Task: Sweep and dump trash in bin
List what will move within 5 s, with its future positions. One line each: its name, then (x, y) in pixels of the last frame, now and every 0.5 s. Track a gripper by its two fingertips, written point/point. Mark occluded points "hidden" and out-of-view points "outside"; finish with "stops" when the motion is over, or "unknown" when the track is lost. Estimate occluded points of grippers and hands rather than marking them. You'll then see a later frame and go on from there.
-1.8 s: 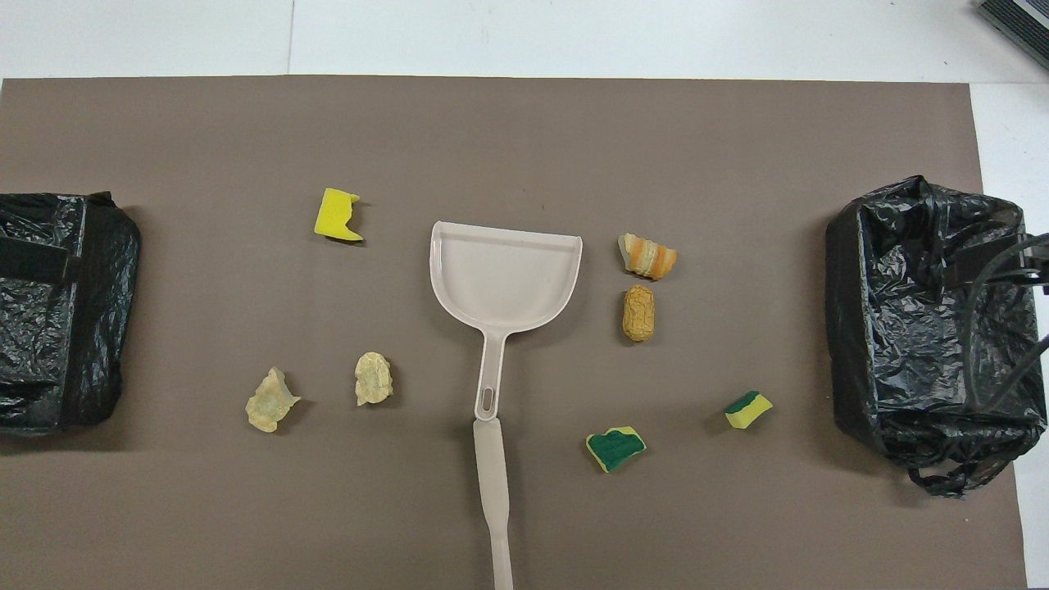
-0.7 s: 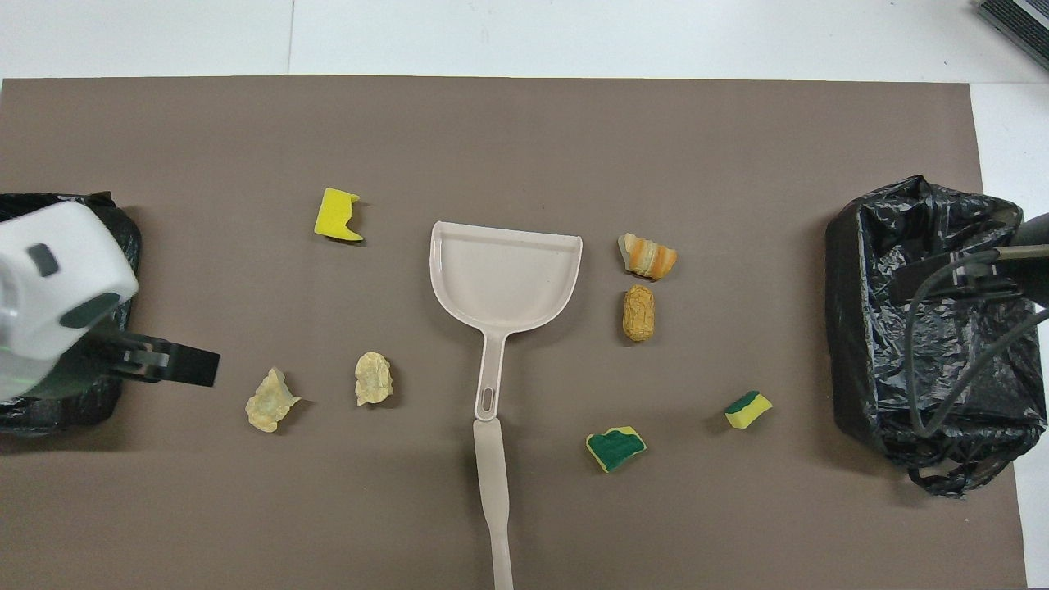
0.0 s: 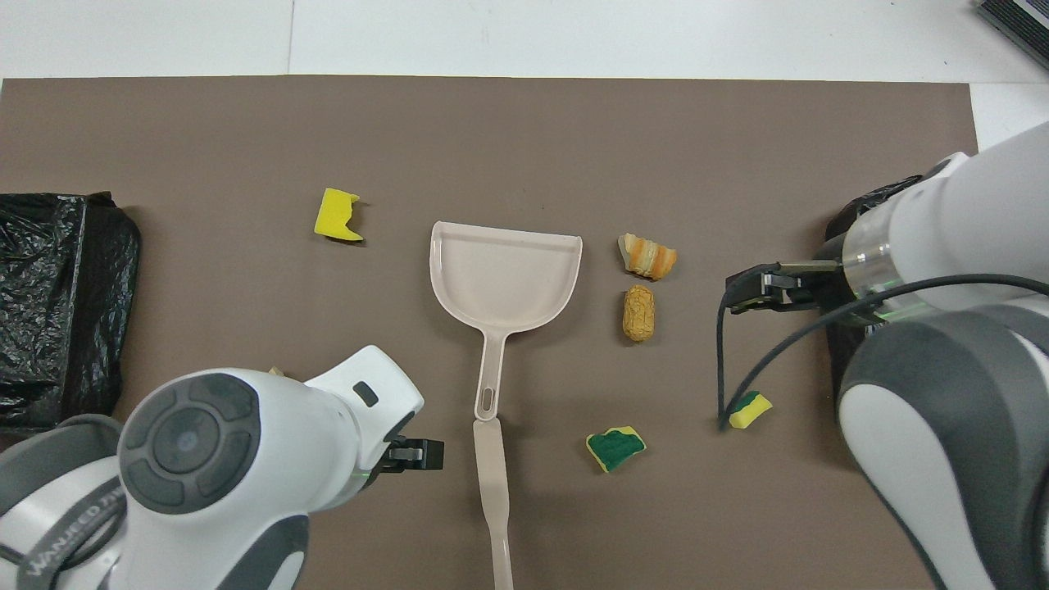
beige dustpan: (503, 292) (503, 292) (503, 292) (503, 292) (503, 292) (503, 292) (515, 284) (539, 236) (548, 237) (549, 282) (556, 325)
beige hand brush: (497, 518) (497, 518) (497, 518) (497, 518) (494, 518) (456, 514) (365, 476) (280, 375) (240, 276) (245, 231) (256, 203)
robot's left gripper: (422, 455)/(345, 453) (489, 517)/(419, 513) (528, 551)/(464, 547) (526, 556)/(475, 552) (499, 564)/(481, 562) (452, 577)/(434, 573) (363, 520)/(344, 515) (270, 413)/(251, 408) (232, 306)/(214, 302) (233, 245)/(217, 238) (242, 240)/(227, 232)
robot's right gripper: (813, 308)/(731, 303) (676, 303)/(605, 288) (583, 340)/(518, 322) (536, 369)/(475, 358) (523, 377)/(474, 370) (509, 386)/(476, 382) (512, 374)/(492, 372) (563, 321)/(542, 323) (609, 320)/(589, 330) (644, 319)/(631, 336) (662, 340)/(657, 360)

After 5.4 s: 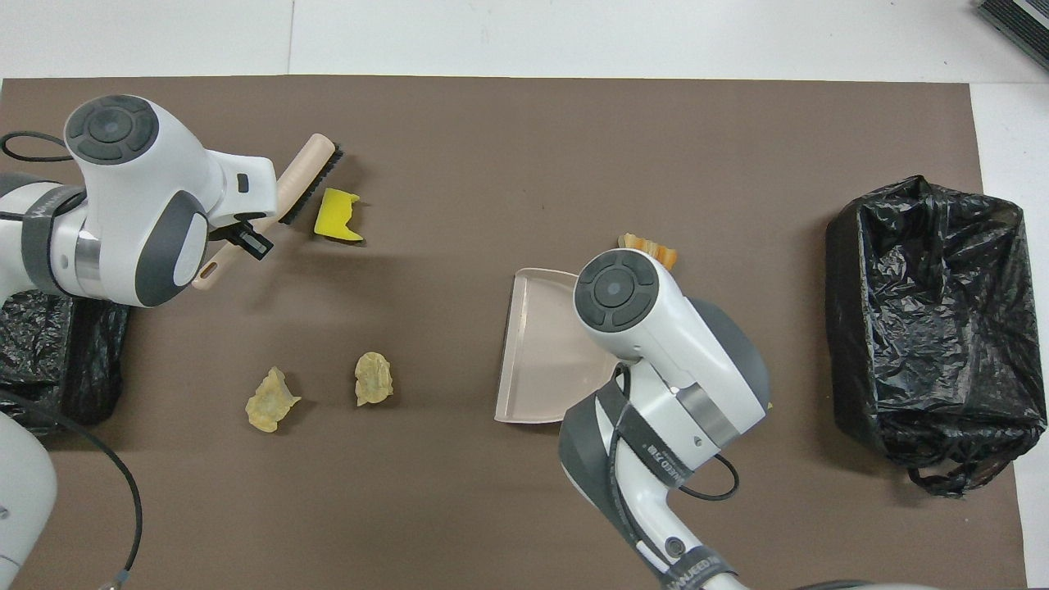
beige dustpan: (569, 351) (562, 365) (562, 365) (566, 365) (568, 363) (569, 362) (564, 362) (549, 369) (531, 378) (537, 373) (548, 363)
beige hand brush: (270, 208) (288, 248) (288, 332) (265, 370) (217, 417) (203, 452) (253, 438) (315, 422) (380, 410) (433, 417) (469, 422)
yellow notched sponge piece: (338, 215) (352, 256) (376, 329) (403, 344) (403, 344) (403, 344) (403, 344) (419, 340) (443, 335) (494, 331) (533, 327)
pale angular bread piece: (272, 400) (272, 400) (272, 400) (272, 400) (272, 400) (272, 400) (296, 391) (348, 374) (406, 355) (466, 359) (513, 361)
pale oval bread piece: (374, 379) (374, 379) (374, 379) (380, 385) (380, 385) (380, 385) (380, 385) (406, 387) (442, 390) (481, 406) (513, 414)
robot's left gripper: (254, 244)/(240, 233) (258, 283)/(247, 270) (253, 367)/(244, 353) (224, 412)/(211, 399) (211, 450)/(190, 446) (211, 485)/(190, 490) (263, 468)/(244, 474) (335, 434)/(318, 438) (391, 438)/(374, 439) (471, 460)/(454, 460) (483, 456)/(466, 456)
robot's right gripper: (670, 344)/(668, 365) (656, 350)/(657, 372) (657, 350)/(657, 372) (662, 348)/(662, 370) (662, 348)/(663, 370) (664, 348)/(664, 369) (662, 348)/(662, 370) (636, 357)/(636, 379) (624, 365)/(624, 387) (621, 370)/(621, 392) (641, 359)/(640, 381)

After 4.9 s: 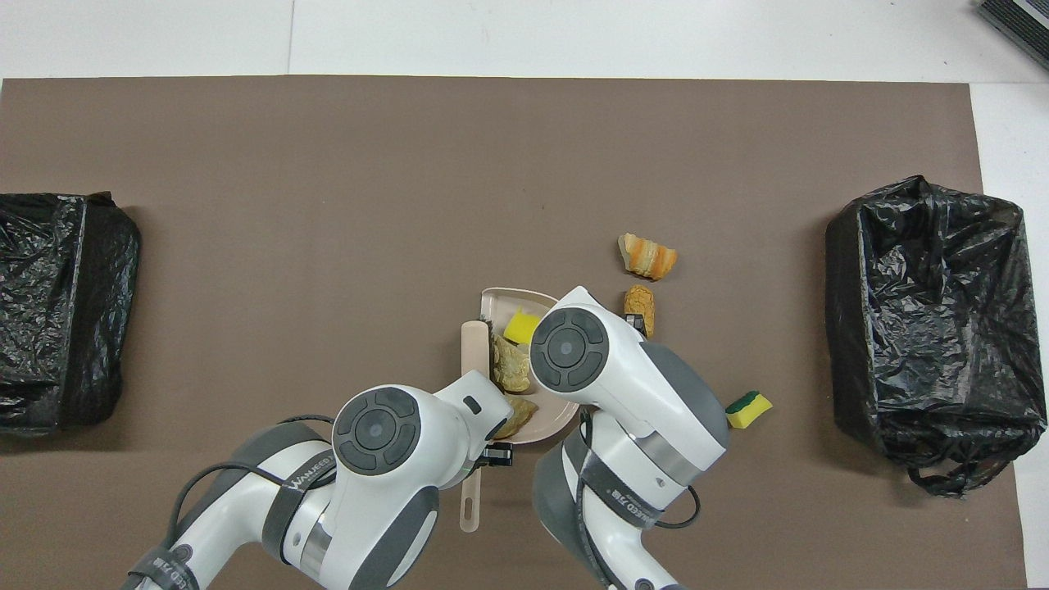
beige dustpan: (546, 365) (555, 354) (579, 357) (671, 339) (788, 314) (903, 296) (975, 315) (1018, 338) (1023, 339) (1020, 320) (924, 277)
beige hand brush: (474, 423) (450, 416) (406, 457) (435, 490) (469, 514) (498, 534) (503, 533) (503, 534) (514, 536) stops
yellow notched sponge piece: (531, 329) (544, 318) (566, 316) (656, 295) (772, 270) (886, 251) (957, 270) (1002, 291) (904, 304) (915, 332) (916, 334)
pale angular bread piece: (511, 364) (518, 349) (541, 351) (634, 334) (747, 308) (858, 290) (930, 310) (977, 334) (891, 354) stops
pale oval bread piece: (513, 416) (515, 402) (535, 406) (632, 391) (741, 366) (850, 346) (895, 368) (897, 394) stops
robot's left gripper: (483, 455)/(466, 454) (458, 451)/(439, 451) (414, 495)/(393, 495) (458, 529)/(437, 530) (496, 561)/(477, 562) (512, 572)/(494, 574) (519, 578)/(501, 580) (518, 577)/(500, 579) (543, 572)/(479, 575) (494, 480)/(426, 480) (342, 369)/(266, 367)
robot's right gripper: (639, 361)/(638, 382) (653, 354)/(651, 376) (684, 353)/(682, 375) (790, 317)/(792, 341) (909, 296)/(910, 320) (1037, 293)/(1035, 318) outside outside outside outside outside

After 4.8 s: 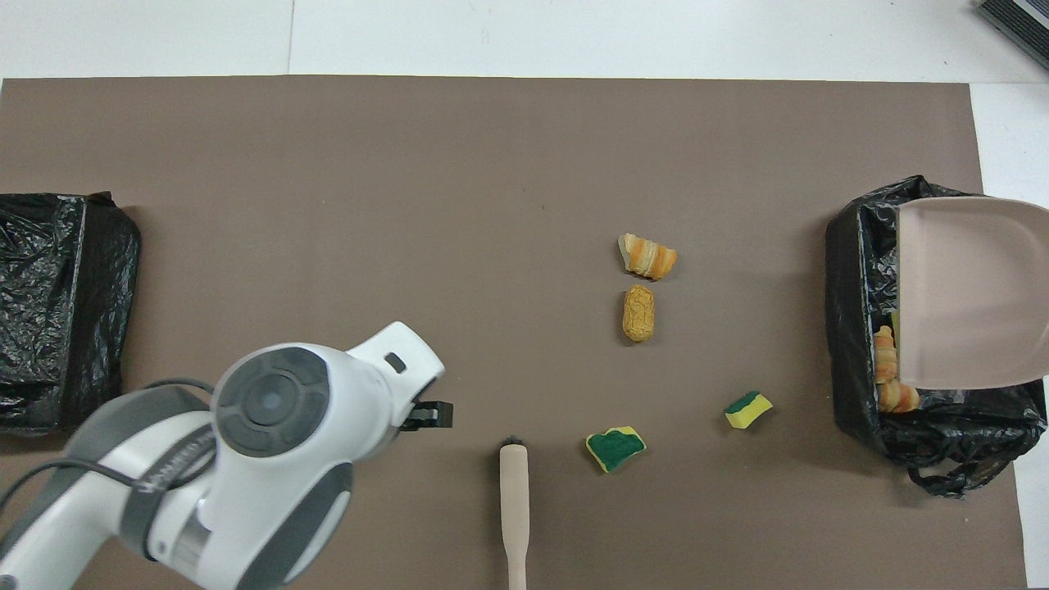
beige dustpan: (997, 293) (843, 258) (724, 242) (630, 266) (550, 286) (510, 291) stops
robot's left gripper: (428, 414)/(357, 414) (254, 332)/(169, 328) (159, 310)/(60, 303) (150, 297)/(51, 287) (128, 298)/(28, 289) (113, 318)/(14, 302) (106, 317)/(8, 302) (111, 315)/(12, 299) (98, 307)/outside (91, 302)/outside (88, 303)/outside
robot's right gripper: outside (991, 297)/(980, 322) (817, 329)/(798, 345) (664, 368)/(642, 373) (551, 385)/(529, 385) (515, 378)/(495, 378) (528, 377)/(477, 378) (556, 431)/(490, 443) (575, 514)/(511, 528) (568, 569)/(503, 579) outside

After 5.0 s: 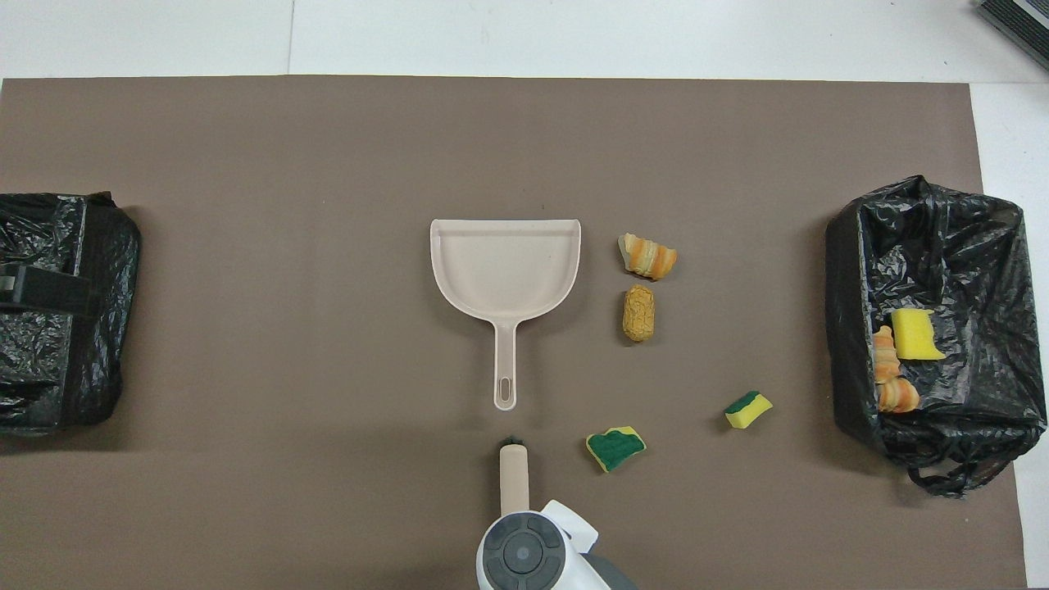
beige dustpan: (505, 290) (505, 290) (505, 290) (505, 290) (505, 290) (505, 290) (511, 282) (484, 288) (473, 320) (445, 358) (432, 371)
beige hand brush: (515, 534) (515, 534) (518, 533) (598, 489) (686, 447) (784, 427) (793, 467) (733, 442) (663, 408) (637, 393) (655, 359)
small yellow-green sponge wedge: (747, 410) (747, 410) (747, 410) (747, 410) (747, 410) (747, 410) (747, 410) (713, 402) (651, 377) (618, 357) (616, 357)
robot's left gripper: (88, 303)/outside (85, 307)/outside (217, 325)/(122, 313) (427, 346)/(350, 339) (516, 353)/(453, 348) (530, 365)/(471, 358) (509, 367)/(488, 364) (439, 367)/(420, 355) (391, 367)/(382, 348) (343, 391)/(340, 369) (330, 397)/(328, 375)
robot's right gripper: outside outside outside (583, 567)/(564, 567) (704, 500)/(684, 497) (786, 481)/(766, 477) (802, 533)/(782, 529) (733, 505)/(715, 501) (656, 471)/(639, 465) (620, 452)/(603, 445) (690, 426)/(672, 424)

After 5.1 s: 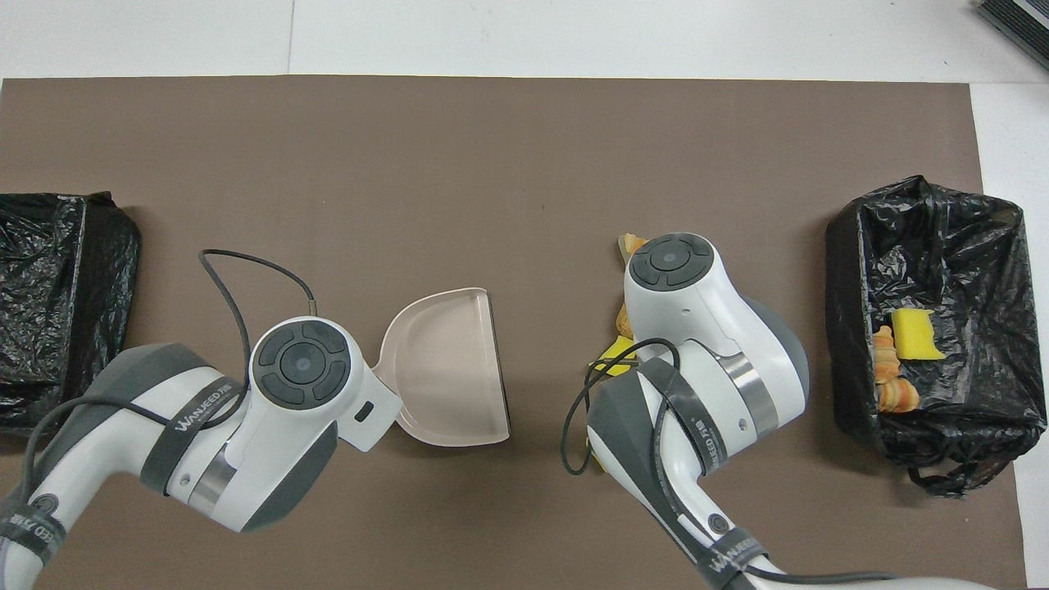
beige dustpan: (431, 372) (418, 365) (415, 364) (415, 365) (415, 367) (415, 369) (413, 369) (411, 370) (411, 371) (420, 380) (429, 408)
beige hand brush: (657, 356) (692, 321) (715, 295) (724, 289) (662, 328) (589, 369) (530, 395) (502, 414) (563, 418) (645, 445) (652, 488)
striped croissant piece: (647, 256) (647, 256) (647, 256) (646, 256) (599, 275) (544, 296) (487, 312) (439, 322) (430, 323) (442, 331) (456, 357)
golden oblong bread roll: (634, 311) (634, 311) (634, 311) (634, 311) (604, 330) (558, 356) (485, 388) (425, 396) (419, 379) (428, 388) (439, 415)
small yellow-green sponge wedge: (616, 357) (616, 357) (616, 357) (616, 357) hidden hidden hidden hidden hidden (603, 395) (603, 395)
robot's left gripper: (328, 395)/(326, 373) (315, 391)/(312, 370) (312, 393)/(309, 371) (311, 396)/(308, 374) (310, 399)/(306, 377) (310, 401)/(307, 379) (310, 401)/(307, 380) (308, 402)/(304, 380) (306, 402)/(303, 380) (319, 409)/(316, 387) (328, 434)/(326, 412)
robot's right gripper: (697, 421)/(678, 420) (739, 363)/(722, 371) (758, 331)/(742, 340) (763, 318)/(749, 328) (689, 371)/(675, 379) (619, 425)/(602, 429) (537, 450)/(520, 451) (487, 478)/(471, 480) (583, 480)/(565, 480) (639, 512)/(621, 505) (641, 581)/(623, 571)

